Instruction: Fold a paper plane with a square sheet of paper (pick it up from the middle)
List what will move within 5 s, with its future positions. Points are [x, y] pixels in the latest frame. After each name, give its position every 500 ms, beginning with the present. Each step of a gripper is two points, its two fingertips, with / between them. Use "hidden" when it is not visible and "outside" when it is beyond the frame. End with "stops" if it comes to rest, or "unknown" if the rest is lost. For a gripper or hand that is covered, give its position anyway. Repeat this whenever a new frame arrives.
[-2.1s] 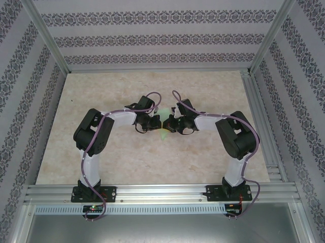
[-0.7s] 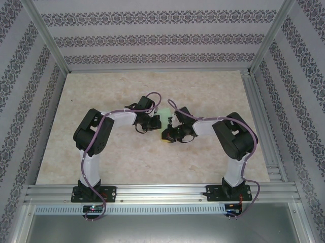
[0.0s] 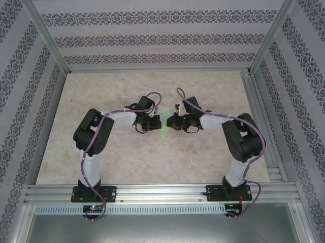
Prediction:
light green folded paper: [164, 122] [164, 122] [163, 122] [163, 122] [162, 122] [162, 122] [162, 122] [161, 123] [160, 123] [163, 119] [169, 112]
robot's left gripper: [160, 128]/[160, 128] [160, 128]/[160, 128] [158, 129]/[160, 128] [160, 133]/[161, 132] [160, 137]/[161, 137] [160, 137]/[160, 137] [160, 137]/[160, 137] [156, 134]/[160, 133] [155, 130]/[158, 129] [154, 130]/[157, 129] [151, 125]/[159, 124]
robot's right gripper: [166, 126]/[166, 126] [165, 128]/[166, 129] [165, 130]/[165, 130] [163, 130]/[163, 130] [163, 130]/[163, 130] [165, 127]/[166, 127] [171, 116]/[172, 116] [171, 116]/[177, 119] [164, 122]/[170, 125] [163, 124]/[165, 126] [169, 116]/[169, 116]

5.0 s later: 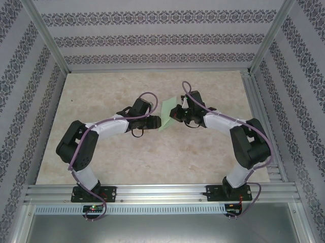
light green folded paper: [169, 112] [177, 117] [177, 123] [176, 122] [175, 121] [175, 123] [176, 126] stops
robot's left gripper: [151, 125]/[159, 124] [154, 116]/[165, 119] [161, 125]/[168, 131] [166, 125]/[171, 131] [166, 126]/[170, 130] [167, 126]/[168, 127] [169, 129]/[169, 130] [169, 131]/[169, 132] [168, 131]/[168, 131] stops
robot's right gripper: [169, 116]/[170, 116] [177, 117]/[177, 117] [174, 121]/[175, 121] [172, 121]/[172, 122] [172, 123]/[172, 123] [170, 121]/[171, 123] [179, 113]/[184, 118] [177, 120]/[182, 123] [173, 124]/[179, 127] stops

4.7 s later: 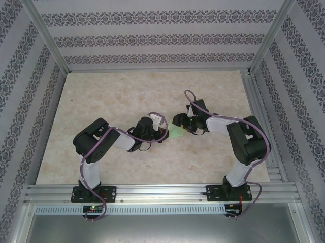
robot's left gripper: [168, 132]/[169, 132] [164, 130]/[168, 131] [168, 124]/[171, 125] [169, 130]/[171, 130] [167, 132]/[168, 132] [167, 132]/[168, 131] [167, 129]/[169, 129] [169, 129]/[171, 129] [170, 130]/[171, 129] stops

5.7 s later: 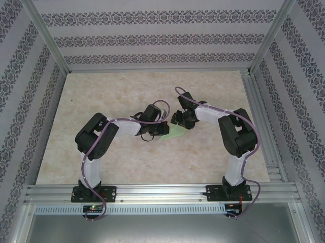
robot's left gripper: [168, 132]/[168, 132] [168, 132]/[168, 132] [167, 131]/[168, 131] [167, 131]/[168, 131] [167, 132]/[169, 131] [167, 132]/[168, 132] [169, 133]/[170, 132] [166, 135]/[167, 135] [166, 135]/[166, 135] [163, 136]/[164, 135] [163, 136]/[164, 136]
robot's right gripper: [174, 123]/[182, 127] [174, 118]/[179, 120] [170, 126]/[172, 126] [169, 129]/[171, 129] stops

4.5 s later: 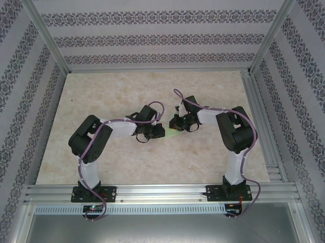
robot's right gripper: [169, 128]/[170, 129] [169, 128]/[170, 129] [169, 128]/[170, 129] [169, 128]/[170, 129] [169, 128]/[170, 128] [169, 128]/[170, 128] [168, 128]/[169, 129] [166, 130]/[167, 131] [173, 123]/[174, 123] [180, 115]/[181, 116] [186, 107]/[187, 108]

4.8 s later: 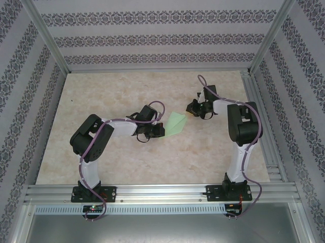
light green folded paper: [174, 126] [174, 126] [173, 126] [172, 126] [172, 126] [171, 126] [171, 126] [171, 126] [172, 126] [169, 120] [167, 114]
robot's left gripper: [164, 135]/[164, 135] [164, 135]/[164, 135] [166, 133]/[167, 133] [166, 133]/[167, 133] [163, 136]/[164, 136] [162, 137]/[162, 137] [160, 140]/[160, 140] [157, 141]/[158, 141] [152, 132]/[156, 132] [148, 125]/[158, 123] [145, 124]/[156, 120]
robot's right gripper: [186, 111]/[187, 111] [172, 118]/[173, 119] [169, 125]/[170, 125] [169, 125]/[170, 125] [169, 125]/[170, 126] [169, 125]/[170, 126] [169, 125]/[170, 126] [168, 125]/[170, 126] [167, 114]/[174, 117] [173, 115]/[179, 119] [170, 116]/[172, 117]

